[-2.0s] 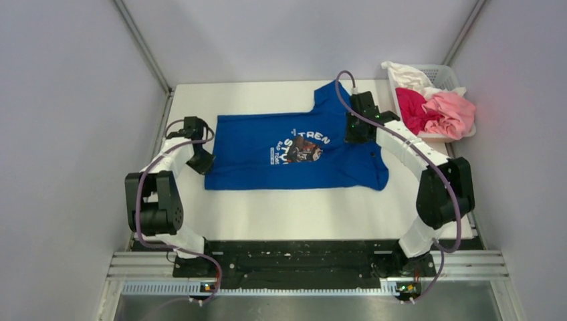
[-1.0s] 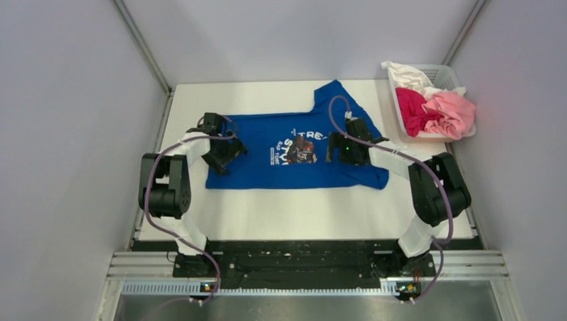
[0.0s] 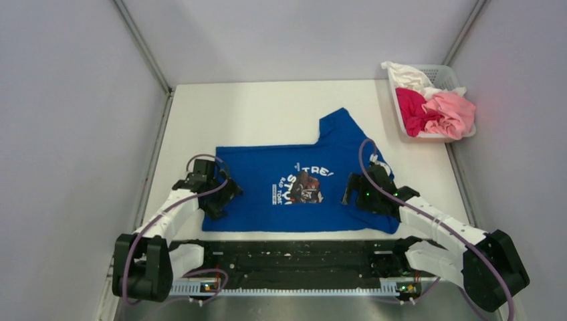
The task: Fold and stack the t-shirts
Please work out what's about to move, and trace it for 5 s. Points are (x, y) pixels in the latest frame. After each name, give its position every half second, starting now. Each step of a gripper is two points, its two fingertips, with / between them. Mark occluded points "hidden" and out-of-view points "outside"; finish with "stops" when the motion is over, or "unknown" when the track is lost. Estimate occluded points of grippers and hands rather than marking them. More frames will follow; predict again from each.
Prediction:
blue printed t-shirt: (303, 184) (303, 185) (303, 185) (303, 185) (303, 185) (303, 186) (303, 187) (300, 193) (299, 199) stops
robot's left gripper: (225, 212)/(242, 194) (205, 172)/(222, 153) (208, 158)/(217, 148) (214, 151)/(215, 151) (215, 153)/(215, 153) (215, 154)/(215, 154) (214, 151)/(214, 151) (212, 166)/(212, 166) (208, 179)/(208, 179) (198, 204)/(211, 191) (206, 181)/(225, 163)
robot's right gripper: (343, 199)/(366, 206) (341, 162)/(364, 169) (344, 146)/(367, 154) (324, 111)/(345, 116) (319, 107)/(337, 108) (327, 117)/(341, 117) (336, 123)/(336, 123) (348, 143)/(348, 143) (357, 176)/(357, 176) (346, 209)/(368, 210) (324, 199)/(347, 201)

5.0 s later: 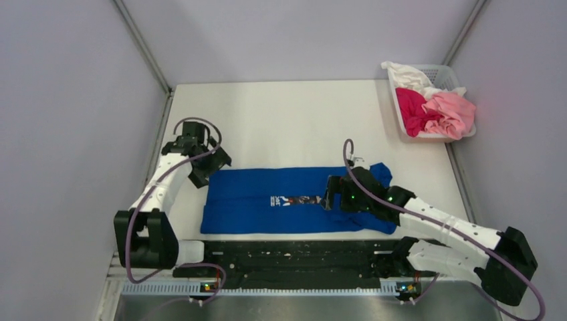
blue printed t-shirt: (299, 200) (299, 200) (292, 179) (290, 163) (290, 158) (290, 158) (290, 158) (291, 163) (294, 155) (294, 139) (294, 135)
robot's left gripper: (209, 182)/(228, 165) (218, 188)/(237, 172) (228, 199)/(247, 184) (267, 212)/(287, 197) (267, 202)/(290, 191) (233, 213)/(249, 205) (246, 220)/(249, 218) (250, 224)/(250, 224) (262, 206)/(262, 206) (266, 144)/(266, 144) (268, 127)/(268, 127)
robot's right gripper: (322, 202)/(346, 204) (324, 214)/(346, 219) (332, 161)/(352, 171) (303, 111)/(322, 113) (292, 104)/(313, 102) (306, 182)/(328, 177) (303, 229)/(317, 223) (308, 232)/(308, 232) (308, 217)/(308, 217) (315, 158)/(315, 158) (319, 142)/(319, 142)

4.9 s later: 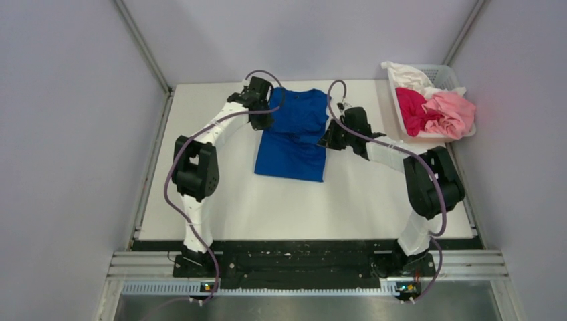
blue printed t-shirt: (294, 135) (294, 135) (294, 139) (294, 143) (292, 154) (292, 167) (291, 167) (292, 162) (293, 160) (290, 162) (244, 137)
robot's left gripper: (268, 127)/(268, 127) (254, 126)/(276, 119) (244, 177)/(263, 170) (258, 172)/(258, 172) (250, 198)/(250, 198) (243, 174)/(243, 174) (258, 133)/(258, 133) (263, 125)/(267, 124) (253, 147)/(270, 142) (265, 159)/(265, 159) (214, 126)/(214, 126)
robot's right gripper: (319, 143)/(319, 143) (313, 125)/(331, 130) (311, 176)/(328, 178) (315, 178)/(321, 179) (315, 206)/(315, 206) (315, 195)/(315, 195) (327, 158)/(327, 158) (325, 145)/(329, 148) (329, 141)/(345, 150) (339, 148)/(357, 155) (348, 146)/(369, 152)

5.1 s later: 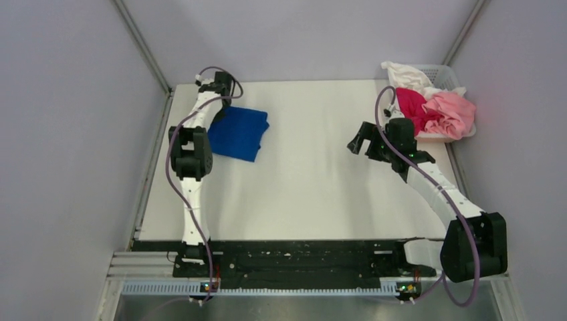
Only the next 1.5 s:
blue printed t-shirt: (237, 133) (206, 122) (199, 123) (199, 123)
robot's left gripper: (206, 123)/(206, 123) (176, 118)/(176, 118) (163, 109)/(184, 100) (227, 152)/(250, 144)
robot's right gripper: (350, 145)/(371, 151) (354, 145)/(376, 151) (356, 144)/(377, 152) (364, 163)/(385, 173)

